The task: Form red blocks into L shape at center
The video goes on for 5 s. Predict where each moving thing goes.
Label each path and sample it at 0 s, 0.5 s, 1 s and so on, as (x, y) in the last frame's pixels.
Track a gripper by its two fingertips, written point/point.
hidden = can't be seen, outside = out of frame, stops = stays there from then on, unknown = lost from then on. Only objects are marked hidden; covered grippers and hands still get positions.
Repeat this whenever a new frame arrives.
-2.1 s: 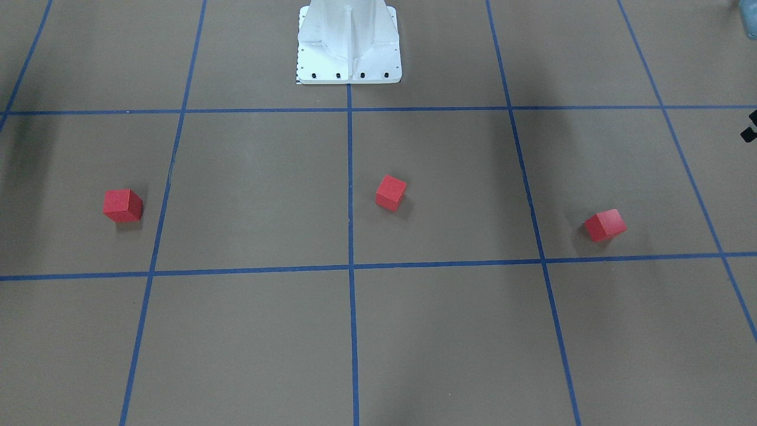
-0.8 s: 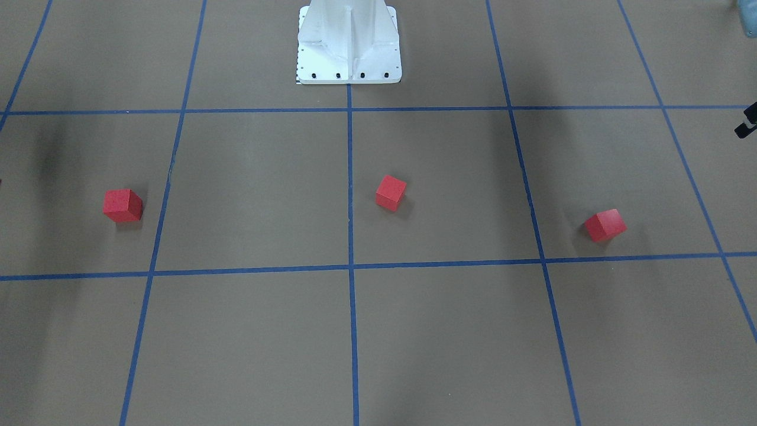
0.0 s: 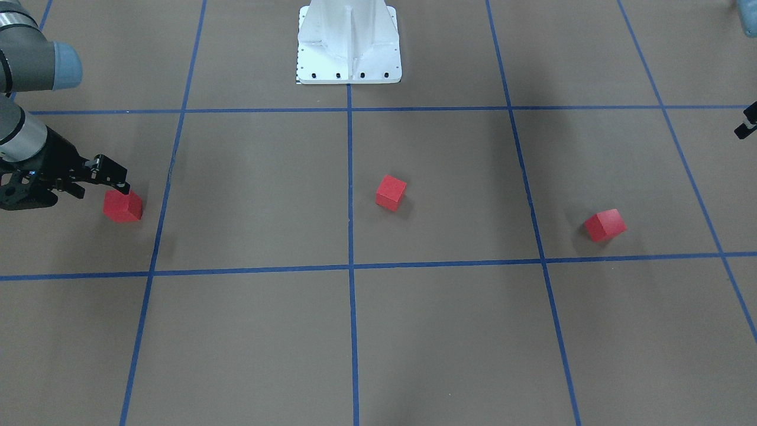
red block: (123, 206) (123, 206) (134, 204) (147, 201) (190, 195) (277, 183) (326, 177) (334, 178) (342, 179) (347, 180) (348, 181)
robot's right gripper: (127, 192)/(85, 195) (140, 195)/(98, 198) (141, 200)/(100, 203) (141, 202)/(117, 205) (215, 190)/(191, 191) (303, 175)/(279, 175) (358, 178)/(334, 176) (366, 170)/(344, 169) (360, 178)/(337, 178) stops

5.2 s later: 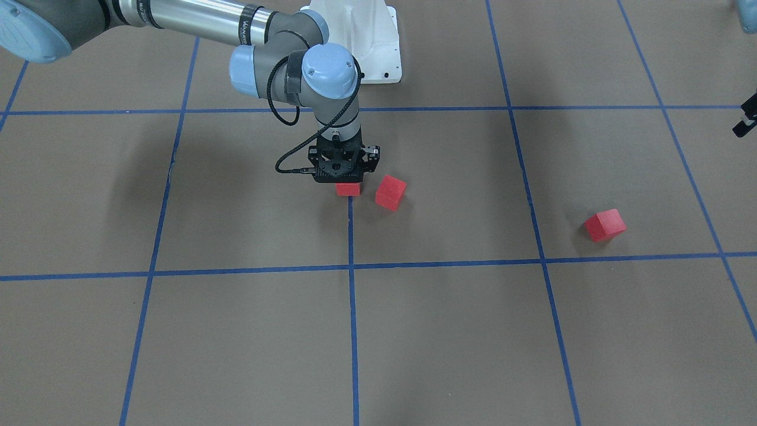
robot's left gripper: outside/(738, 135) outside/(738, 135) outside/(738, 134) outside/(738, 134) outside/(738, 134) outside/(738, 134) outside/(738, 133) outside/(738, 133) outside/(737, 133) (731, 134)/(694, 130) (586, 129)/(555, 132)
robot's right gripper: (360, 182)/(337, 182) (360, 182)/(338, 182) (361, 181)/(338, 181) (361, 181)/(339, 181) (361, 181)/(339, 181) (361, 181)/(339, 181) (361, 181)/(339, 181) (361, 181)/(339, 182) (370, 179)/(332, 180) (346, 180)/(302, 183) (229, 195)/(182, 199)

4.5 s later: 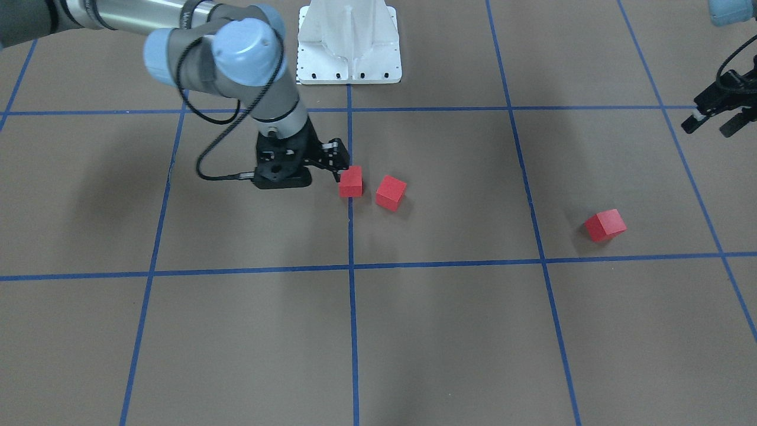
robot's left gripper: (720, 134)/(685, 130) (571, 128)/(541, 132) (463, 121)/(435, 138) (427, 123)/(401, 145) (399, 155)/(372, 180) (398, 166)/(375, 193) (403, 172)/(382, 201) (406, 176)/(386, 206) (406, 178)/(386, 208) (403, 180)/(385, 208) (398, 186)/(387, 204)
robot's right gripper: (337, 181)/(293, 184) (219, 197)/(172, 200) (165, 205)/(117, 211) (161, 208)/(113, 213) stops

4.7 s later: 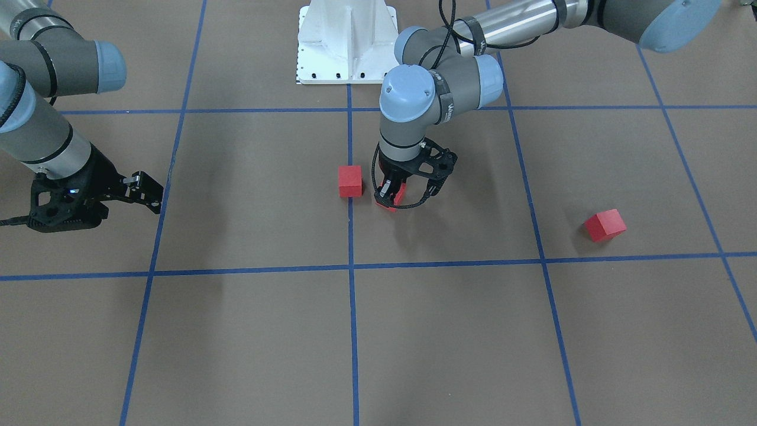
red block: (392, 193) (394, 199) (395, 205) (377, 209) (360, 214) hidden hidden hidden hidden hidden hidden
robot's left gripper: (400, 185)/(387, 205) (397, 187)/(384, 204) (409, 204)/(386, 210) (389, 220)/(364, 220) (366, 215)/(342, 213) (363, 209)/(339, 207) (365, 208)/(341, 207) stops

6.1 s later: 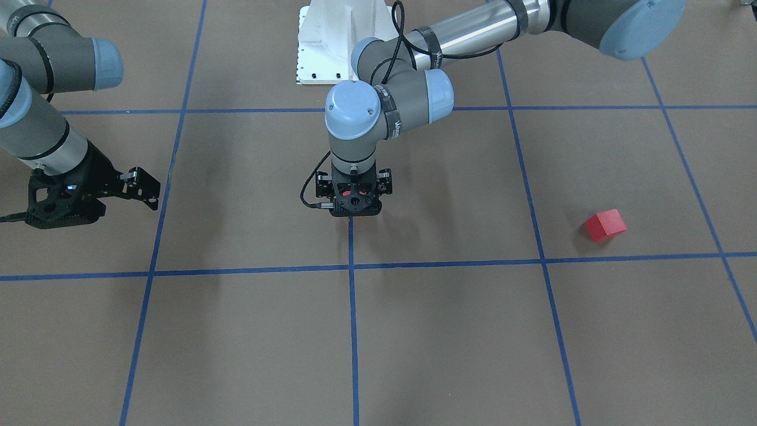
red block: (604, 225) (604, 225) (604, 225) (604, 225) (604, 225) (604, 225) (604, 225) (603, 224) (594, 214) (574, 200) (513, 169)
robot's left gripper: (373, 200)/(334, 201) (375, 193)/(332, 193) (476, 184)/(434, 182) (606, 205)/(564, 204) (645, 215)/(608, 222) (642, 224)/(606, 235) (640, 235)/(606, 244) (628, 232)/(595, 241) (617, 230)/(595, 237) (594, 205)/(573, 212) (510, 162)/(495, 177)

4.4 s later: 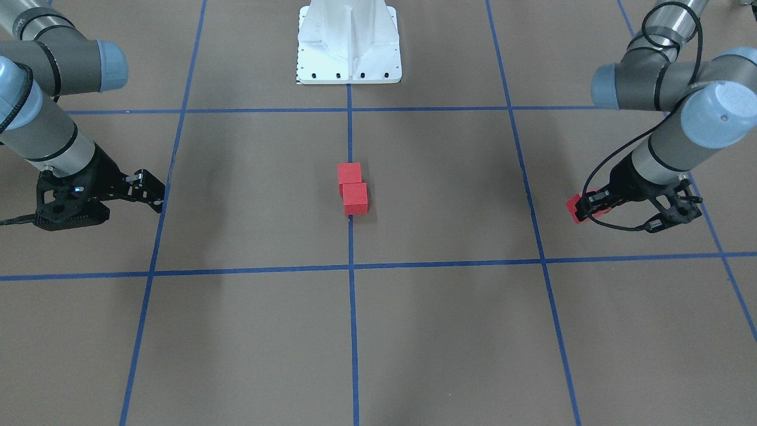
red block: (585, 206) (523, 172) (477, 175) (433, 184) (393, 191) (380, 196) stops
robot's left gripper: (601, 213)/(580, 219) (529, 167)/(512, 181) (432, 172)/(425, 192) (411, 179)/(411, 201) (397, 183)/(398, 205) (386, 186)/(388, 208) stops

